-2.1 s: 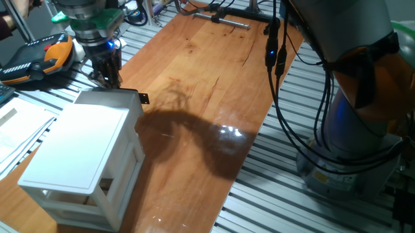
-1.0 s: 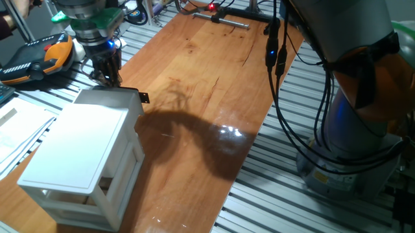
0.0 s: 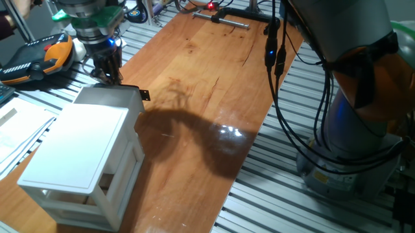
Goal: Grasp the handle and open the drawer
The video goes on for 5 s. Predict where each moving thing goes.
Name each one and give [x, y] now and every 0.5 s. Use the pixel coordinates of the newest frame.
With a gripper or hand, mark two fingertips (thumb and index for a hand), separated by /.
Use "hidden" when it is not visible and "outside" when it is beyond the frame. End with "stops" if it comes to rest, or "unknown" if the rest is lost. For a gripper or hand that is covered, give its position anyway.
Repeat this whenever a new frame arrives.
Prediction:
translucent white plastic drawer: [101, 126] [101, 124] [102, 123] [103, 122] [103, 120] stops
human hand: [29, 6]/[30, 1] [29, 7]/[30, 2] [28, 12]/[30, 5] [27, 17]/[30, 9] [27, 18]/[30, 10] [27, 18]/[30, 10] [27, 18]/[30, 10] [28, 10]/[31, 3] [29, 8]/[33, 2] [30, 8]/[36, 3] [30, 8]/[37, 3]

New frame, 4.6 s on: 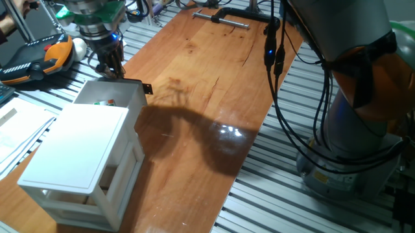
translucent white plastic drawer: [104, 119] [105, 117] [105, 115] [106, 113] [107, 111] stops
Rubik's cube: [105, 111] [105, 109] [106, 107] [107, 105] [108, 103] [109, 102] stops
gripper: [119, 80]/[119, 78] [118, 79]/[119, 77] [119, 76]/[119, 75] [120, 74]/[120, 73] [121, 72]/[122, 71] [121, 71]/[122, 70] [122, 71]/[123, 70] [123, 70]/[123, 69] [121, 73]/[125, 66] stops

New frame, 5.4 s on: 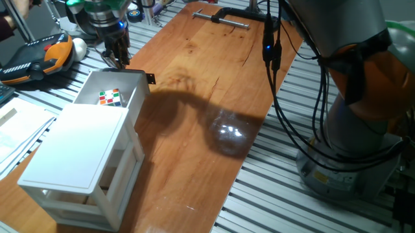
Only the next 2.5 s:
gripper: [122, 71]/[126, 64] [122, 70]/[125, 63] [123, 62]/[125, 58] [125, 53]/[125, 53] [128, 45]/[128, 45] [131, 46]/[131, 45]

